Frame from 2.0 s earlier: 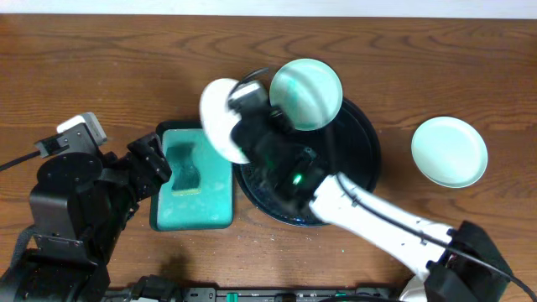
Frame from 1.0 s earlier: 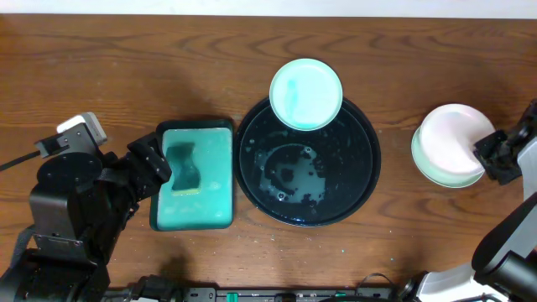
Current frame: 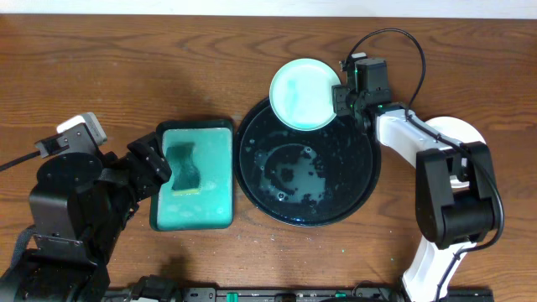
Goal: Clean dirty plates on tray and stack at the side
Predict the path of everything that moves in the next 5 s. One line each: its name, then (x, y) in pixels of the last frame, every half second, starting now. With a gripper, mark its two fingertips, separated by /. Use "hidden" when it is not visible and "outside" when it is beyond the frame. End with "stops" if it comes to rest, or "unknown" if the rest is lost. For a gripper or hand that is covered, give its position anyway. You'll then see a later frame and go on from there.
mint green plate: (305, 94) (307, 117) (308, 161) (308, 165) stops
green sponge: (183, 169) (183, 169) (183, 169) (183, 169) (184, 169) (185, 169) (186, 162) (187, 159) (223, 147) (293, 149) (283, 161)
robot's left gripper: (118, 154)/(155, 136) (118, 154)/(155, 136) (113, 158)/(160, 135) (129, 168)/(174, 145) (169, 167)/(189, 157) (185, 172)/(186, 171) (181, 137)/(183, 136) (187, 170)/(189, 169) (220, 129)/(222, 128) (299, 146)/(301, 145) (277, 161)/(279, 160)
robot's right gripper: (335, 90)/(354, 87) (340, 104)/(340, 104) (345, 156)/(345, 156) (341, 165)/(351, 165) (343, 163)/(350, 163) (347, 162)/(354, 163) (343, 159)/(350, 158) (348, 158)/(354, 158) (341, 161)/(347, 161) (343, 162)/(343, 162) (342, 163)/(342, 163)

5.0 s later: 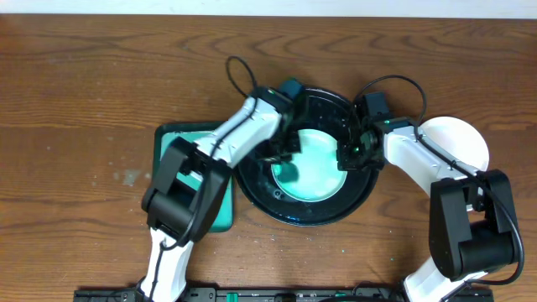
mint green plate: (309, 165) (306, 164) (306, 164) (306, 164) (301, 163) (301, 163) (300, 163) (298, 164) (294, 157) (253, 139) (197, 134)
green sponge: (284, 161) (289, 161) (314, 174) (291, 173) (282, 156) (304, 162) (297, 172) (239, 153) (196, 158) (191, 173) (191, 173)
robot's left gripper: (282, 162)/(284, 162) (298, 152)/(300, 151) (325, 178)/(327, 178) (288, 173)/(290, 173) (278, 150)/(281, 150) (318, 163)/(320, 163) (298, 174)/(300, 174) (222, 132)/(224, 131) (187, 170)/(193, 168) (143, 147)/(176, 129) (127, 156)/(162, 136)
robot's right gripper: (342, 163)/(342, 163) (340, 164)/(340, 164) (340, 164)/(340, 164) (340, 164)/(340, 164) (336, 166)/(336, 166) (337, 166)/(337, 166) (336, 166)/(336, 166) (334, 165)/(334, 165) (334, 159)/(334, 159) (276, 101)/(276, 101) (223, 112)/(223, 112)

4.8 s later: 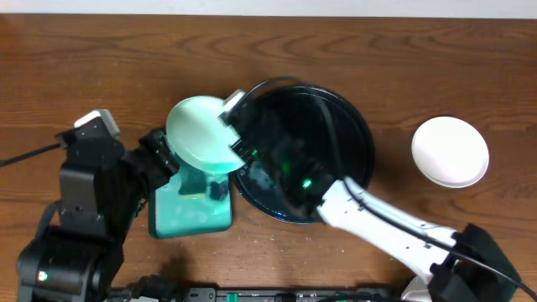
mint green plate: (206, 135) (185, 133) (188, 121) (190, 117) (190, 117) (190, 122) (218, 119) (249, 121) (377, 117) (436, 128) (451, 151)
robot's right gripper: (235, 110)/(235, 110) (217, 111)/(217, 111) (219, 106)/(219, 106) (219, 106)/(219, 106) (219, 106)/(219, 106) (219, 114)/(219, 114) (264, 101)/(264, 101) (249, 105)/(249, 105) (379, 92)/(379, 92) (487, 158)/(495, 172) (369, 123)/(398, 129)

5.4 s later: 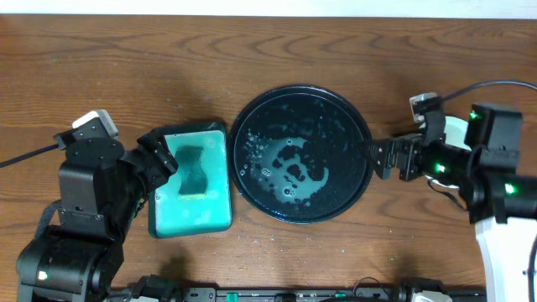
robot's left gripper: (125, 156)/(160, 136) (125, 156)/(160, 136) (125, 156)/(160, 136) (125, 156)/(160, 136) (105, 161)/(135, 142) (123, 191)/(145, 173) stops
robot's right gripper: (360, 144)/(392, 134) (361, 201)/(404, 179) (356, 186)/(399, 166) stops

